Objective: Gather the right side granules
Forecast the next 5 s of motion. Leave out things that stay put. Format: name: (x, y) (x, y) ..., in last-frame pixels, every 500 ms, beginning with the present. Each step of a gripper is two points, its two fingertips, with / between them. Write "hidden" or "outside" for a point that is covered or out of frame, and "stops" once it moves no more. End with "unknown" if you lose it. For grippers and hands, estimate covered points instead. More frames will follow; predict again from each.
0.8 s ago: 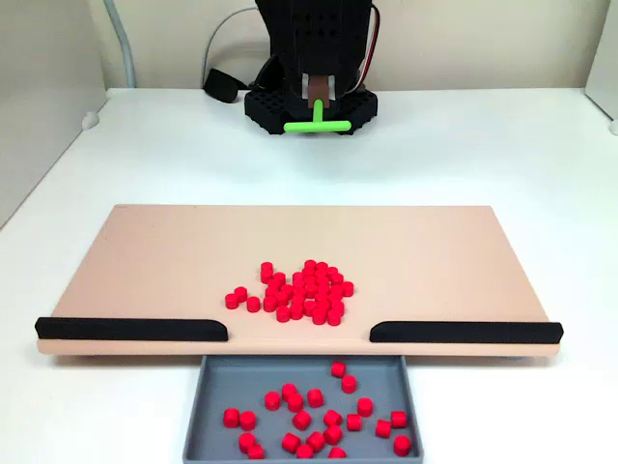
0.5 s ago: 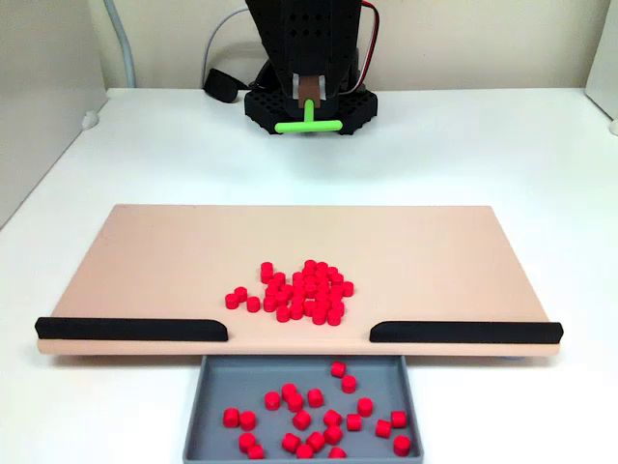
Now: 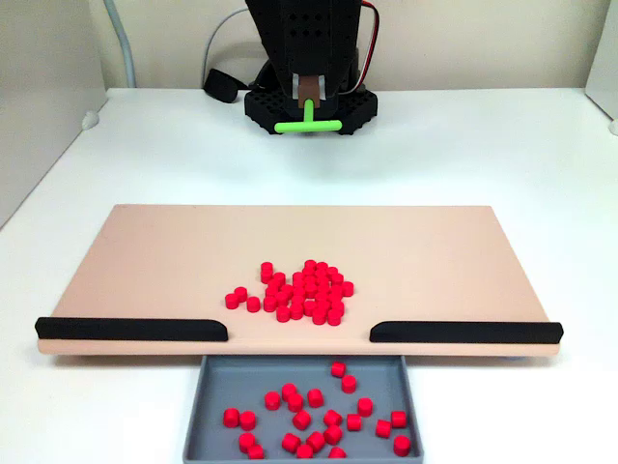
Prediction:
green T-shaped pusher with brown grip: (309, 105) (308, 105) (311, 107) (314, 108) (315, 112) (279, 128) (238, 163) (211, 208) (183, 254) (176, 276) (190, 284)
gripper: (293, 87)/(305, 88) (293, 87)/(305, 88) (297, 87)/(309, 88) (299, 88)/(311, 88) (299, 90)/(311, 90) (260, 105)/(272, 103) (184, 139)/(195, 134) (118, 221)/(126, 214) (105, 260)/(114, 253) (126, 277)/(133, 269) (148, 291)/(155, 282)

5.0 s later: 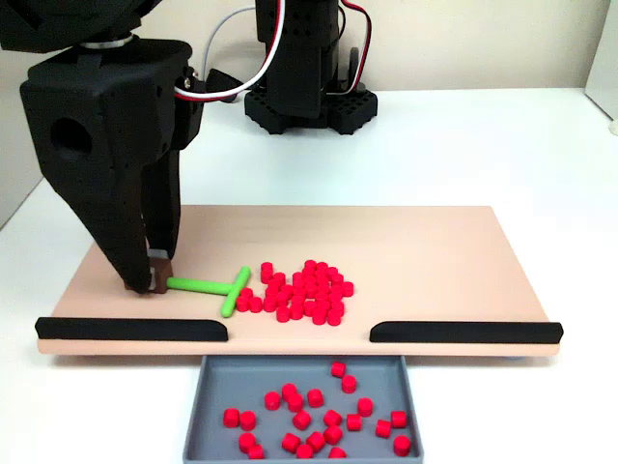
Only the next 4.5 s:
green T-shaped pusher with brown grip: (190, 284) (210, 284) (227, 285) (235, 285) (236, 284) (239, 273) (239, 209) (268, 135) (295, 105) (298, 114)
pile of red granules: (302, 293) (306, 293) (311, 293) (316, 294) stops
gripper: (148, 291)/(155, 282) (172, 294)/(178, 285) (190, 294)/(194, 285) (198, 295)/(202, 286) (199, 292)/(203, 283) (198, 280)/(202, 272) (188, 215)/(194, 207) (230, 115)/(241, 112) (275, 85)/(289, 85) (280, 93)/(293, 94)

